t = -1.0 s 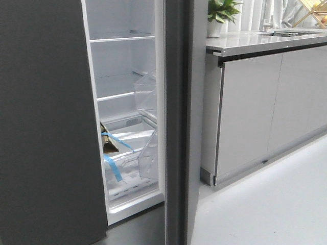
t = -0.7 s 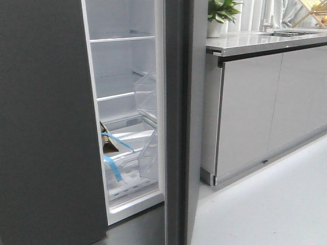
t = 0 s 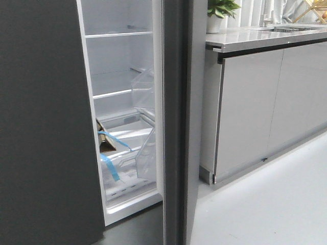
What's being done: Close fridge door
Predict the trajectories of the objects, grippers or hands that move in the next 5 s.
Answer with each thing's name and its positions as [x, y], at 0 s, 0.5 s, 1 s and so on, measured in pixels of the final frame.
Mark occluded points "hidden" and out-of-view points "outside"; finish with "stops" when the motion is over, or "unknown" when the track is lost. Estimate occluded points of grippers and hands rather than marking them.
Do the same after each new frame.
gray fridge door: [175, 119] [158, 119] [155, 122] [171, 123] [196, 122] [223, 122] [238, 122] [240, 122] [240, 122] [240, 122] [229, 122]

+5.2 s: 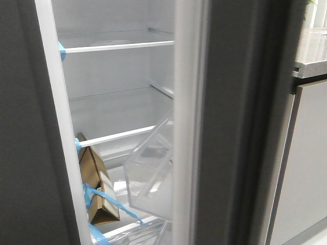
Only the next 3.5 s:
gray fridge door: [224, 122] [184, 120] [166, 118] [161, 118] stops

